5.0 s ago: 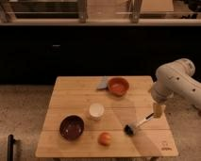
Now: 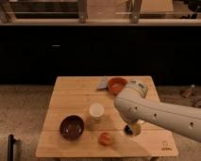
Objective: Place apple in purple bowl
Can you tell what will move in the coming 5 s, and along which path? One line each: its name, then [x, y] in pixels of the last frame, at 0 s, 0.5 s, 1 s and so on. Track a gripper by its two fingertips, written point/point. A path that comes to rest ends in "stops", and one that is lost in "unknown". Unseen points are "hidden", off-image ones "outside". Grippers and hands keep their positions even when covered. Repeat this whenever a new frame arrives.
robot's right gripper: [134, 132]/[119, 111] [131, 134]/[115, 113] [128, 136]/[112, 115] [122, 137]/[106, 118] [116, 137]/[104, 122] [115, 138]/[102, 124] [103, 134]/[100, 131] [98, 133]/[96, 130] [104, 139]/[93, 127] [110, 145]/[92, 126] [112, 145]/[95, 126]

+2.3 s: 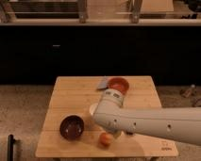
red apple: [105, 139] [105, 139] [105, 139] [105, 139] [105, 139] [105, 139] [105, 139] [105, 139] [105, 140] [103, 138] [100, 136]
robot's right gripper: [116, 137]/[103, 123] [105, 135]/[98, 128] [102, 133]/[100, 131] [102, 137]/[94, 128] [109, 144]/[91, 126] [112, 145]/[94, 126] [113, 145]/[96, 127] [112, 147]/[95, 129] [109, 144]/[98, 133] [104, 139]/[103, 138] [106, 139]/[105, 138]

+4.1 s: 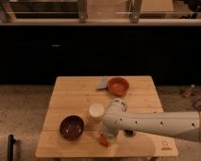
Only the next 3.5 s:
red apple: [105, 140] [102, 137] [100, 135] [97, 133] [95, 131] [92, 129] [90, 126] [87, 124]
robot's right gripper: [108, 143]/[99, 134] [104, 139]/[103, 138] [106, 139]/[105, 138] [107, 137]/[105, 136] [102, 131]/[101, 130] [99, 128]/[98, 127] [93, 126]/[92, 125] [88, 124]/[86, 123]

